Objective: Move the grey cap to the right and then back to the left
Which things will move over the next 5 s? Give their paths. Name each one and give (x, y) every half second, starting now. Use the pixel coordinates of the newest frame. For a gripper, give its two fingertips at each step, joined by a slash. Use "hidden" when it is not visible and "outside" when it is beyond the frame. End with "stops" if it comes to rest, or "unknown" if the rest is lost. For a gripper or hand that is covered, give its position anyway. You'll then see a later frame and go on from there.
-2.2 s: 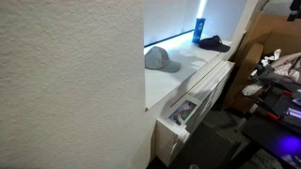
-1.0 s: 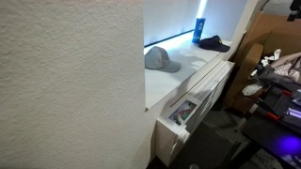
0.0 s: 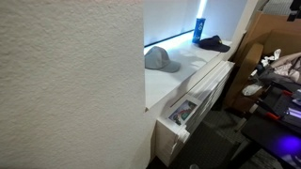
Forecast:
gripper: (298, 18)/(291, 20) (298, 18)/(291, 20) (291, 4)/(286, 6) (290, 2)/(286, 4) (297, 8)/(295, 10) outside outside outside (268, 45)/(287, 48) (246, 55)/(263, 60) (213, 43)/(223, 49)

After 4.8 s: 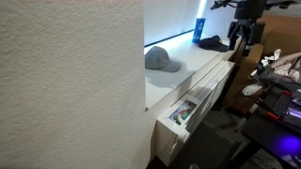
gripper: (231, 50)/(244, 56) (188, 35)/(193, 43) (180, 38)/(183, 46) (161, 21)/(157, 27) (166, 30)/(159, 35) (168, 30)/(160, 31) (173, 32)/(164, 32) (178, 43)/(170, 44) (167, 50)/(159, 49) (161, 42)/(152, 42) (161, 40)/(152, 41)

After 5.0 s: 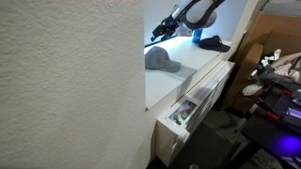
gripper: (161, 40)/(152, 41) (166, 36)/(157, 37) (167, 40)/(158, 40) (167, 45)/(158, 44) (167, 45)/(158, 44) (165, 46)/(158, 45) (161, 47)/(160, 47) (163, 46)/(160, 46) (164, 46)/(158, 46) stops

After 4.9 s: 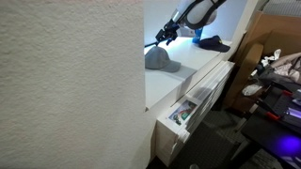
grey cap: (160, 60) (160, 61) (160, 61) (160, 60) (160, 56) (168, 38) (175, 19) (184, 6) (195, 17) (194, 25) (192, 38)
gripper: (166, 45)/(156, 45) (170, 56)/(161, 58) (166, 54)/(157, 54) (163, 56)/(158, 56) (160, 52)/(160, 53) (153, 30)/(153, 30) (171, 2)/(171, 2) outside (200, 9)/(199, 9) (197, 20)/(197, 20) (200, 23)/(197, 23)

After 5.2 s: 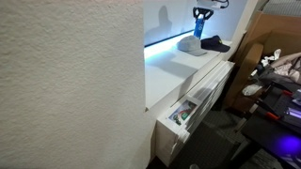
gripper: (201, 23)/(196, 22) (201, 23)/(196, 22) (201, 24)/(193, 22) (197, 28)/(185, 26) (196, 28)/(185, 25) (201, 28)/(191, 23) (202, 35)/(192, 32) (198, 32)/(189, 27) (199, 34)/(191, 29) (197, 35)/(188, 30) (199, 37)/(190, 32)

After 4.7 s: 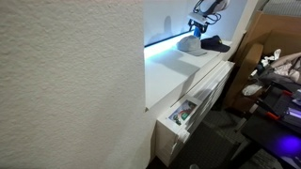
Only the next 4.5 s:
grey cap: (191, 46) (191, 46) (191, 46) (190, 45) (180, 39) (175, 39) (169, 38) (165, 38) (163, 42) (161, 45)
gripper: (199, 36)/(190, 31) (199, 37)/(190, 33) (198, 40)/(191, 37) (195, 39)/(193, 38) (185, 30)/(184, 29) (177, 16)/(176, 16) (172, 17)/(171, 17) (170, 28)/(170, 28) (174, 36)/(173, 36) (169, 31)/(169, 31)

